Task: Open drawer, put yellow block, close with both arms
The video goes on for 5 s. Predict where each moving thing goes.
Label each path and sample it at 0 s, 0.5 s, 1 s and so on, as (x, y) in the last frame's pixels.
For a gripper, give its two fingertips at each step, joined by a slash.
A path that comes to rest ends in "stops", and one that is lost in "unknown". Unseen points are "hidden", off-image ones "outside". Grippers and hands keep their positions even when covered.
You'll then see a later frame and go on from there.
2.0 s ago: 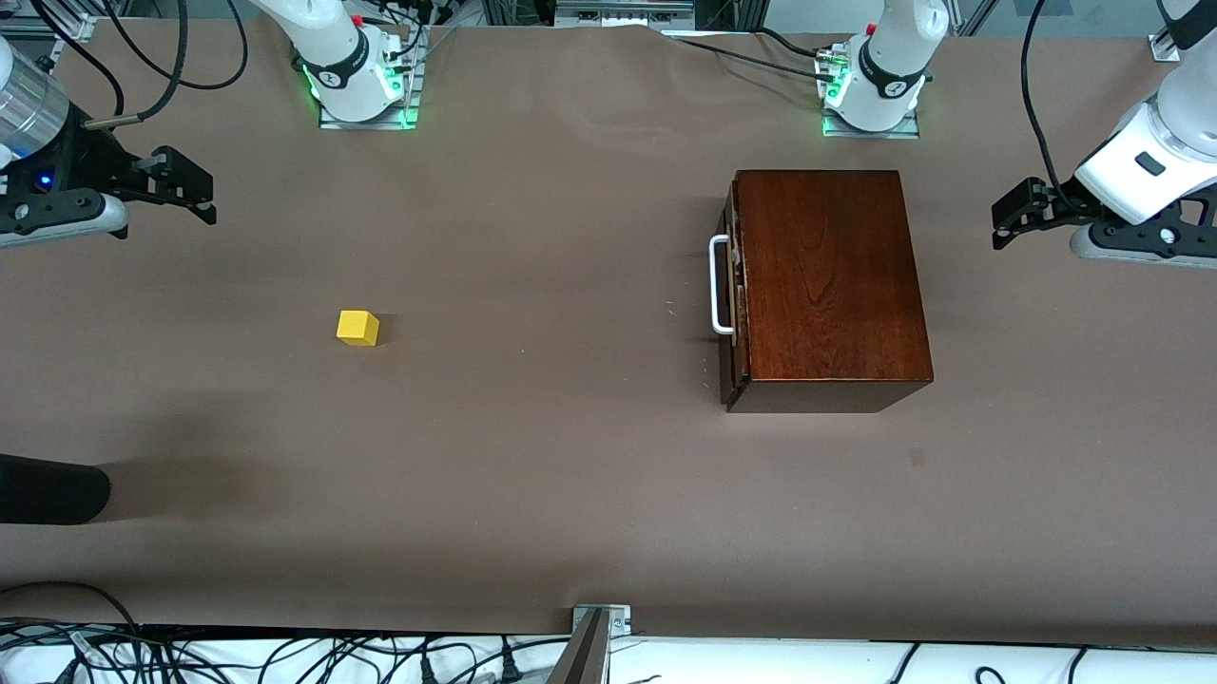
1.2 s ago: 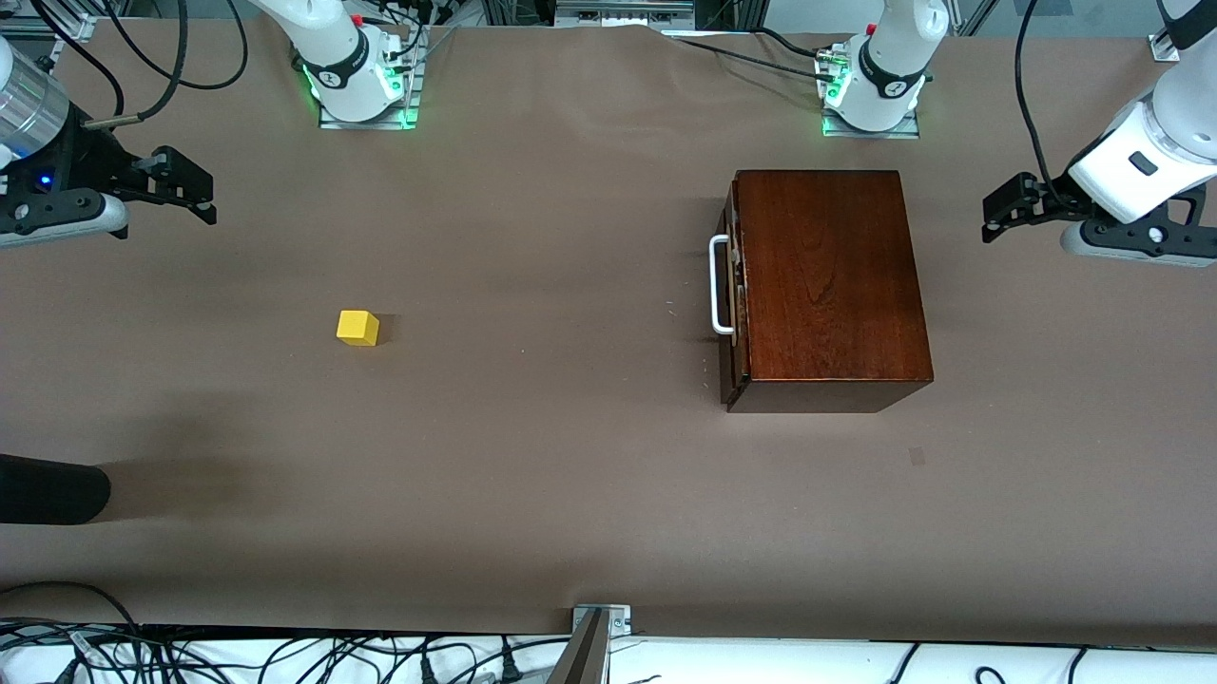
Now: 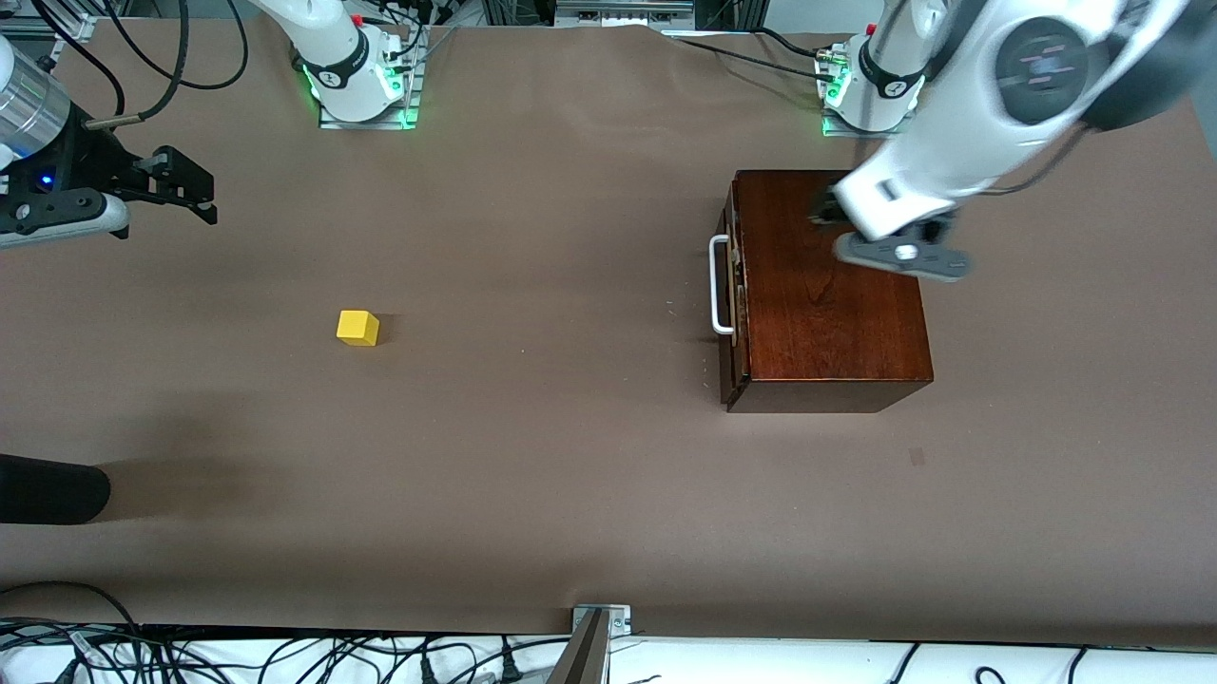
wooden drawer with white handle: (804, 287) (804, 287) (804, 287) (804, 287) (800, 287) (781, 287) (751, 287) (727, 287) stops
robot's left gripper: (823, 223)/(891, 237) (699, 250)/(762, 253) (680, 269)/(736, 270) (671, 279)/(724, 280) (664, 282)/(716, 282) (638, 294)/(689, 292) (609, 291)/(661, 291) (588, 287)/(640, 289) (592, 285)/(648, 284) (719, 258)/(789, 258) (890, 277)/(967, 290)
robot's right gripper: (130, 231)/(211, 218) (130, 231)/(211, 218) (130, 231)/(211, 218) (130, 231)/(211, 218) (132, 241)/(214, 227) (138, 246)/(219, 231) (172, 270)/(247, 256) (214, 305)/(281, 291) (251, 332)/(312, 319) (287, 339)/(341, 329) (312, 328)/(362, 323)

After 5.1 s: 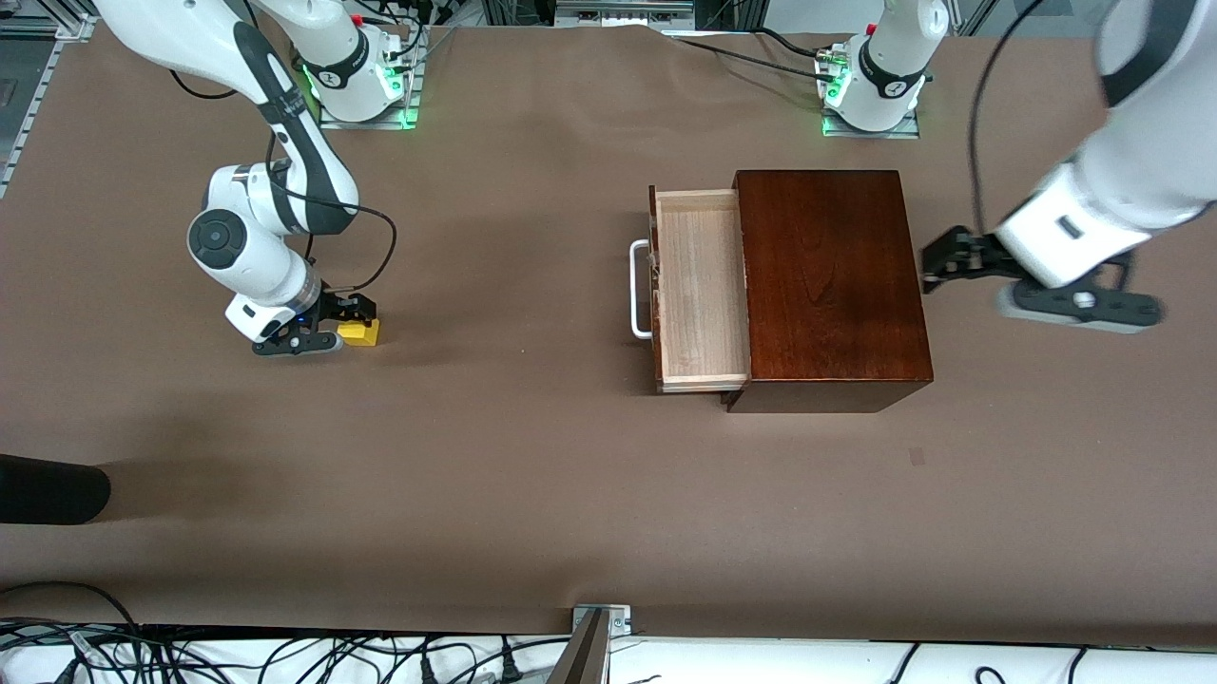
yellow block: (358, 327) (356, 328) (352, 331) (404, 313) (528, 277) (654, 241) (686, 226) (684, 240) (681, 250) (679, 256) (679, 261)
robot's left gripper: (929, 281)/(1006, 292) (989, 262)/(1064, 267) (996, 257)/(1069, 260) (1003, 262)/(1077, 264) (998, 261)/(1073, 264) stops
robot's right gripper: (316, 327)/(365, 323) (336, 337)/(378, 334) (339, 340)/(368, 338) (386, 332)/(419, 322) (549, 304)/(577, 281) (664, 264)/(678, 238) (692, 250)/(695, 223) (690, 266)/(690, 239) (686, 273)/(685, 247) stops

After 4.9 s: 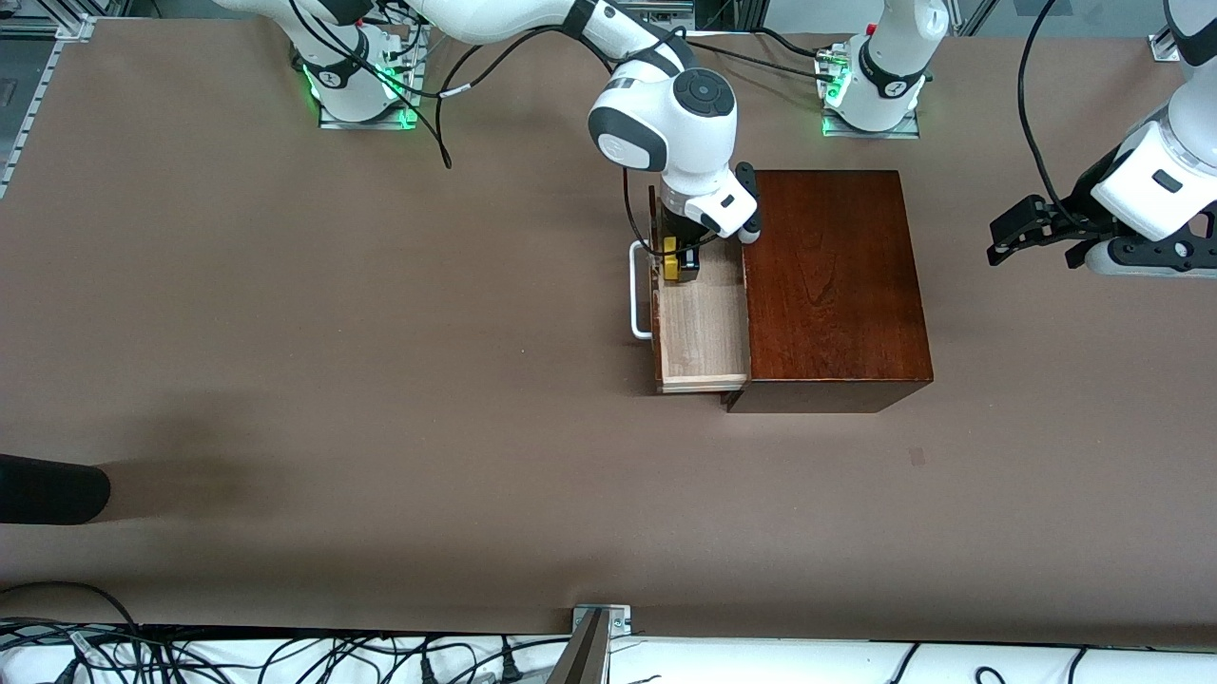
wooden drawer with white handle: (723, 289) (723, 289) (723, 289) (723, 289) (723, 289) (723, 289) (723, 289) (723, 289) (743, 288) (775, 288) (806, 287)
robot's left gripper: (994, 254)/(1069, 257) (994, 254)/(1069, 257) (988, 245)/(1062, 248) (911, 179)/(982, 201) (744, 133)/(793, 181) (637, 191)/(661, 249) (609, 241)/(610, 295) (629, 251)/(628, 302) (656, 249)/(657, 301) (700, 249)/(704, 302) (710, 253)/(714, 307)
robot's right gripper: (684, 279)/(682, 253) (685, 291)/(683, 246) (669, 283)/(678, 231) (452, 358)/(502, 297) (247, 320)/(322, 274) (172, 257)/(246, 232) (167, 256)/(242, 239) (163, 252)/(241, 235) (163, 245)/(239, 229) (165, 235)/(240, 221) (164, 235)/(239, 221)

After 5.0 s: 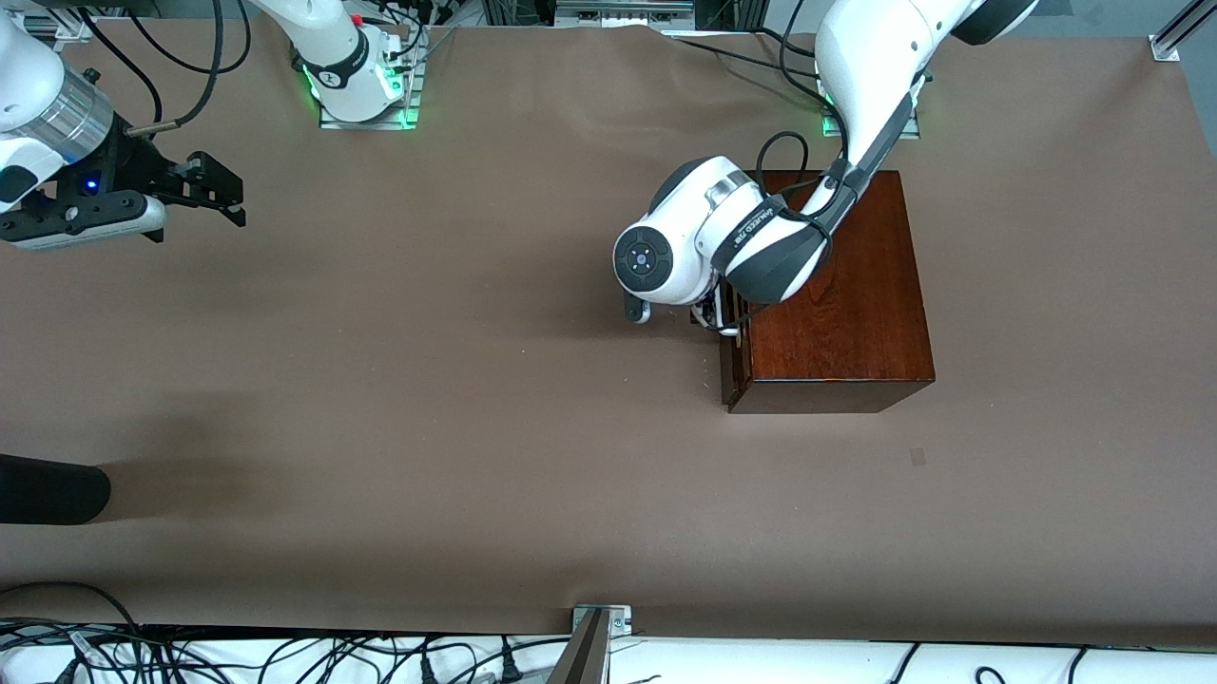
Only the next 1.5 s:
robot's left gripper: (710, 253)/(714, 307) (726, 247)/(735, 307) (858, 265)/(894, 329) (961, 258)/(1025, 310)

